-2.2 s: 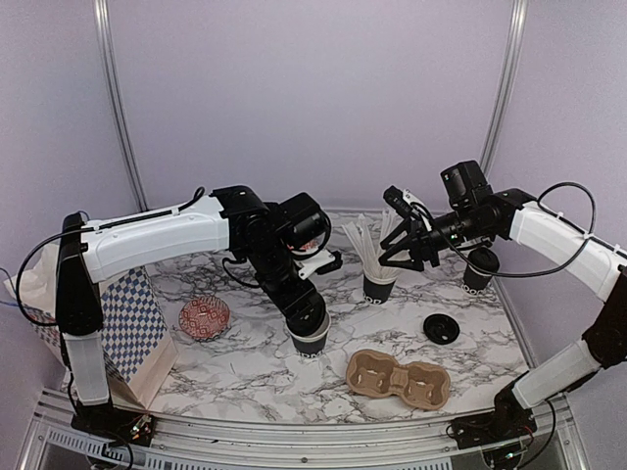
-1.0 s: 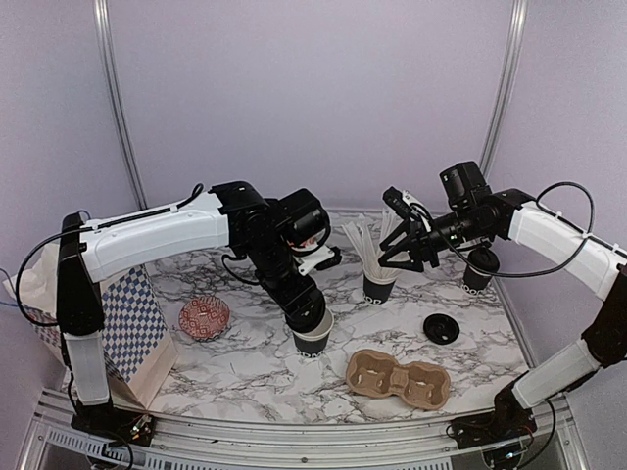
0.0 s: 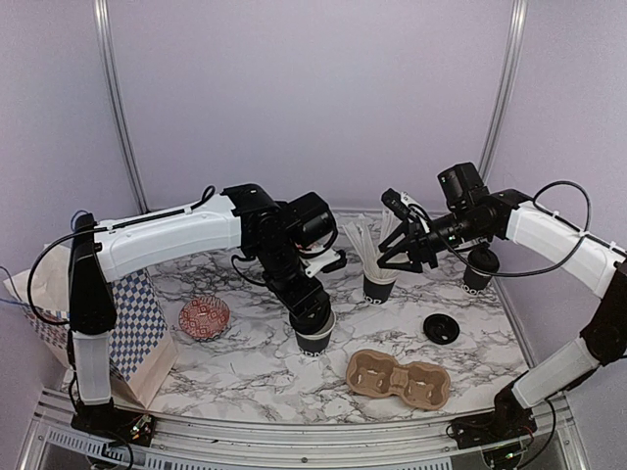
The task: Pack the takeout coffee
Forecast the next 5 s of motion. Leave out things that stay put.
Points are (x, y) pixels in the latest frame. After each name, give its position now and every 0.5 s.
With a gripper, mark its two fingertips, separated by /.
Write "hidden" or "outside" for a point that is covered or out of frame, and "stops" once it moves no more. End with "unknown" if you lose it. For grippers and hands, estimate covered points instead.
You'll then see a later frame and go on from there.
black paper coffee cup: (312, 333) (313, 332) (313, 332) (313, 332) (313, 332) (313, 332) (312, 331) (308, 327) (304, 323) (299, 326) (299, 326)
black plastic cup lid: (311, 316) (312, 316) (313, 315) (313, 315) (313, 315) (313, 315) (312, 315) (308, 311) (304, 308) (299, 309) (299, 309)
robot's left gripper: (296, 301)/(317, 322) (300, 285)/(328, 310) (285, 274)/(317, 291) (282, 296)/(310, 305) (285, 296)/(310, 303) (286, 302)/(309, 309) (290, 306)/(309, 312) (291, 306)/(307, 311) (288, 304)/(306, 307) (277, 290)/(303, 294) (266, 286)/(282, 287)
robot's right gripper: (378, 264)/(380, 250) (381, 264)/(382, 250) (380, 239)/(388, 217) (361, 291)/(363, 276) (349, 316)/(352, 305) (340, 323)/(342, 314) (333, 319)/(335, 314) (330, 314)/(334, 311) (326, 308)/(330, 303) (324, 304)/(330, 294) (321, 304)/(326, 293)

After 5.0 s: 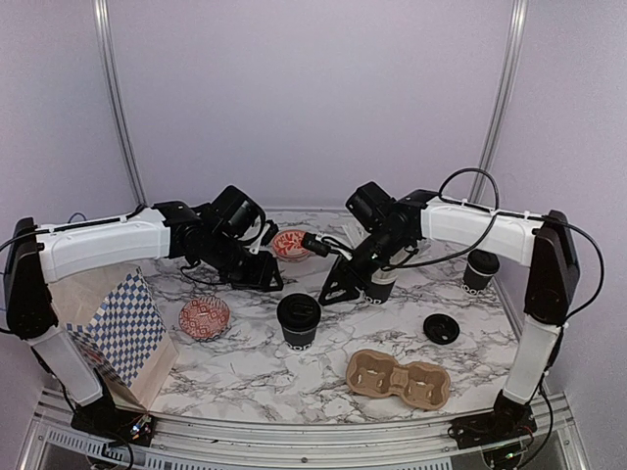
black paper coffee cup: (299, 326) (298, 326) (297, 326) (297, 326) (298, 327) (290, 329) (283, 331) (284, 328) (286, 331) (287, 334) (288, 336)
black plastic cup lid: (299, 309) (298, 310) (297, 310) (297, 311) (298, 311) (294, 314) (282, 314) (282, 312) (285, 316) (287, 319) (288, 320)
robot's left gripper: (266, 286)/(282, 288) (267, 297)/(279, 298) (269, 304)/(281, 305) (275, 310)/(282, 310) (271, 306)/(282, 307) (259, 278)/(282, 279) (248, 304)/(273, 305) (252, 306)/(273, 306) (259, 311)/(275, 311) (262, 317)/(280, 317) (253, 307)/(277, 309)
robot's right gripper: (321, 303)/(325, 292) (319, 307)/(322, 301) (318, 307)/(321, 301) (314, 305)/(317, 301) (314, 302)/(318, 295) (313, 295)/(318, 286) (311, 299)/(315, 289) (312, 308)/(316, 299) (309, 314)/(312, 305) (295, 302)/(299, 295) (303, 298)/(306, 289)

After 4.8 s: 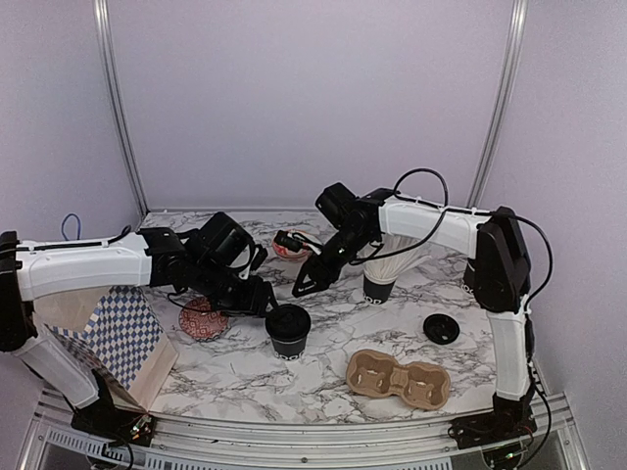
black plastic cup lid: (288, 320) (288, 320) (282, 317) (282, 317) (282, 317) (283, 317) (282, 317) (281, 316) (280, 315) (284, 310) (269, 324)
robot's left gripper: (256, 313)/(278, 313) (261, 291)/(284, 294) (267, 299)/(289, 303) (257, 300)/(278, 301) (252, 296)/(265, 295) (255, 304)/(267, 304) (256, 308)/(267, 308) (254, 307)/(265, 307) (257, 312)/(264, 311) (261, 300)/(271, 300) (271, 283)/(285, 284)
robot's right gripper: (296, 294)/(300, 287) (321, 313)/(323, 299) (309, 324)/(313, 311) (315, 291)/(321, 282) (307, 319)/(310, 307) (304, 325)/(308, 314) (303, 325)/(307, 315) (302, 323)/(307, 313) (302, 323)/(308, 314) (302, 321)/(307, 309) (303, 302)/(308, 286)

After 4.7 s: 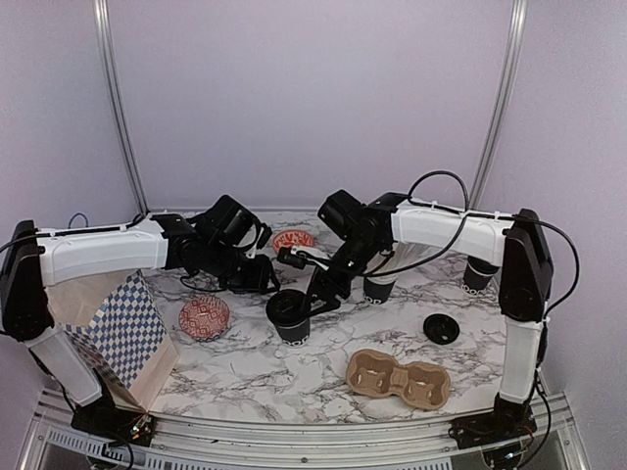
black paper coffee cup: (291, 321) (275, 342) (265, 363) (264, 378) (271, 371) (279, 336) (289, 259) (292, 256) (293, 259) (283, 255) (262, 244)
black plastic cup lid: (288, 305) (252, 340) (240, 368) (242, 386) (250, 378) (256, 338) (268, 249) (271, 247) (273, 249) (268, 244) (254, 232)
robot's left gripper: (267, 289)/(279, 289) (268, 285)/(284, 286) (244, 259)/(277, 266) (221, 211)/(258, 214) (222, 204)/(258, 210) (228, 191)/(260, 205) (242, 187)/(258, 221) (261, 222)/(276, 255) (263, 233)/(276, 260) (260, 231)/(275, 257) (247, 216)/(271, 230)
robot's right gripper: (304, 315)/(309, 301) (305, 302)/(309, 285) (311, 338)/(308, 307) (282, 391)/(268, 350) (284, 395)/(271, 368) (296, 347)/(289, 324) (302, 276)/(297, 258) (304, 278)/(298, 260) (305, 280)/(299, 262) (317, 277)/(311, 245) (362, 249)/(358, 210)

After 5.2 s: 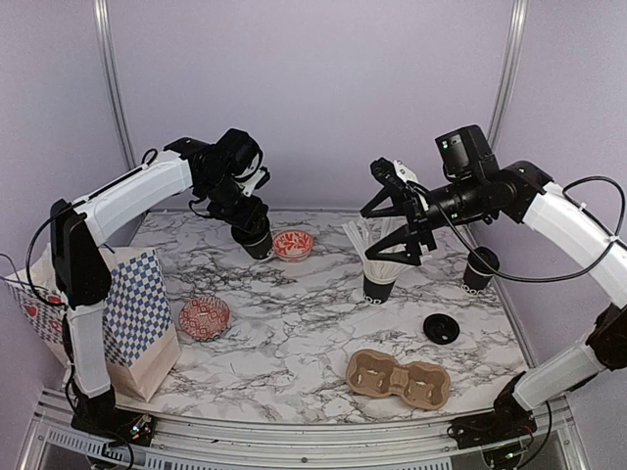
black paper coffee cup: (255, 241) (251, 255) (251, 256) (252, 253) (252, 253) (252, 253) (252, 253) (252, 253) (252, 253) (252, 253) hidden
black plastic cup lid: (250, 228) (248, 242) (249, 243) (251, 238) (251, 238) (251, 238) (251, 238) (251, 238) (251, 238) (251, 238) hidden
blue checkered paper bag: (104, 319) (104, 319) (104, 320) (105, 316) (108, 321) (107, 321) (107, 322) (108, 323) (123, 324) (176, 316) (249, 296)
robot's left gripper: (237, 220)/(261, 231) (234, 236)/(258, 244) (232, 236)/(261, 246) (236, 215)/(267, 226) (232, 197)/(265, 212) (157, 227)/(182, 229) (121, 256)/(141, 254) (137, 283)/(138, 283) (139, 284)/(139, 284) (157, 242)/(157, 242) (218, 214)/(218, 214)
robot's right gripper: (367, 254)/(363, 215) (368, 260)/(364, 220) (368, 261)/(363, 222) (366, 264)/(362, 226) (367, 261)/(367, 223) (367, 269)/(367, 232) stops

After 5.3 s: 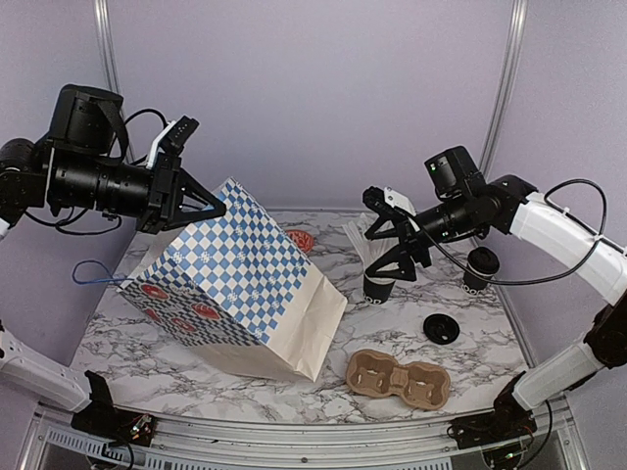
blue checkered paper bag: (234, 288) (252, 309) (260, 314) (265, 305) (278, 297) (297, 293) (299, 299) stops
robot's left gripper: (224, 211)/(224, 211) (261, 230)/(261, 230) (281, 222)/(284, 221) (279, 198)/(282, 197) (279, 201)/(305, 195) (246, 184)/(274, 178) (194, 192)/(227, 190) (234, 215)/(261, 220) (263, 226)/(281, 234) (277, 228)/(277, 228) (242, 194)/(264, 205)
robot's right gripper: (368, 272)/(367, 237) (370, 275)/(371, 239) (374, 276)/(376, 240) (378, 282)/(381, 245) (379, 285)/(381, 248) (375, 291)/(378, 256) (375, 290)/(377, 256) (384, 298)/(384, 262) (385, 300)/(385, 263) (386, 302)/(385, 265) (384, 307)/(381, 271)

